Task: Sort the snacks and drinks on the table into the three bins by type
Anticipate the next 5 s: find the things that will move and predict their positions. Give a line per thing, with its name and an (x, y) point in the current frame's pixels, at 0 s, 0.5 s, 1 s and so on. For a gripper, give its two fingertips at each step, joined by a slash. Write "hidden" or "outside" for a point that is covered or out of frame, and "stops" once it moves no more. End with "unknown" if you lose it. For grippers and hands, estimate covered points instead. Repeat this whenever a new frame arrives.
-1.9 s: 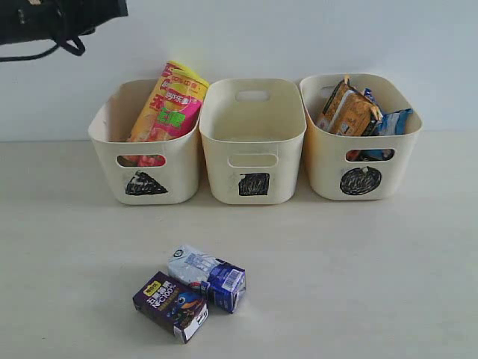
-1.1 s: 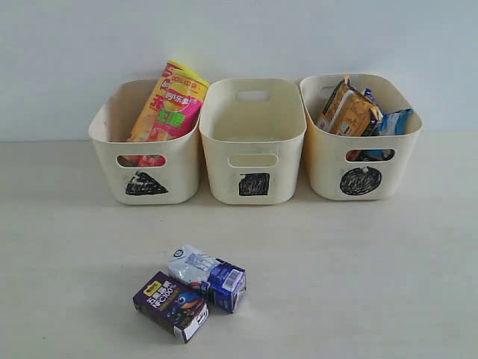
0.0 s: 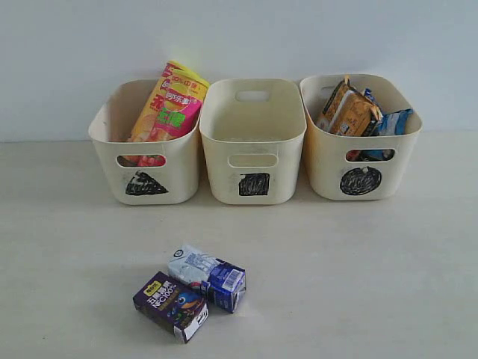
robot's right gripper: outside outside outside outside (453, 117)/(453, 117) (381, 161)/(381, 161) (309, 220)/(309, 220) (237, 231)/(240, 230) (199, 240)/(236, 217) (191, 284)/(223, 255) (194, 290)/(222, 265)

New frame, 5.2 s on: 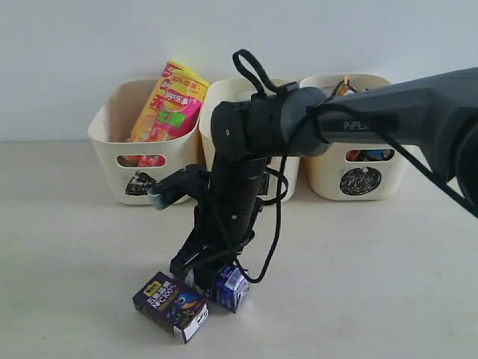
blue and white milk carton: (212, 280) (228, 175) (240, 116) (245, 126) (249, 133) hidden hidden (249, 133) hidden (249, 133) (249, 133)
robot's right gripper: (199, 285)/(219, 268) (201, 199)/(221, 179) (244, 79)/(267, 62) (239, 71)/(261, 59) (231, 94)/(267, 74) (278, 70)/(279, 69) (252, 185)/(252, 185) (163, 267)/(185, 242) (143, 325)/(178, 274) (138, 321)/(176, 276) (151, 316)/(172, 291)

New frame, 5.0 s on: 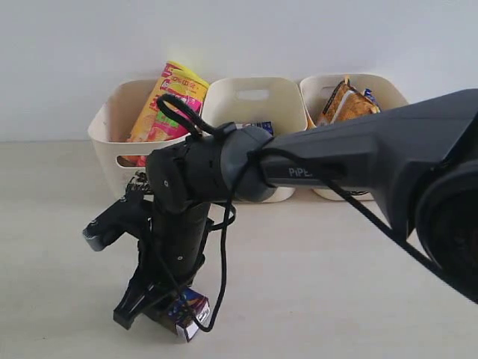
purple juice carton: (173, 307) (193, 234) (213, 81) (232, 95) (252, 109) (247, 132) (242, 155) (240, 159) stops
robot's right gripper: (151, 316)/(172, 291) (159, 259)/(177, 232) (189, 78)/(211, 55) (234, 60)/(256, 42) (238, 109)/(258, 93) (232, 115)/(263, 92) (312, 113)/(312, 113) (367, 70)/(367, 70) (440, 48)/(440, 48) outside outside

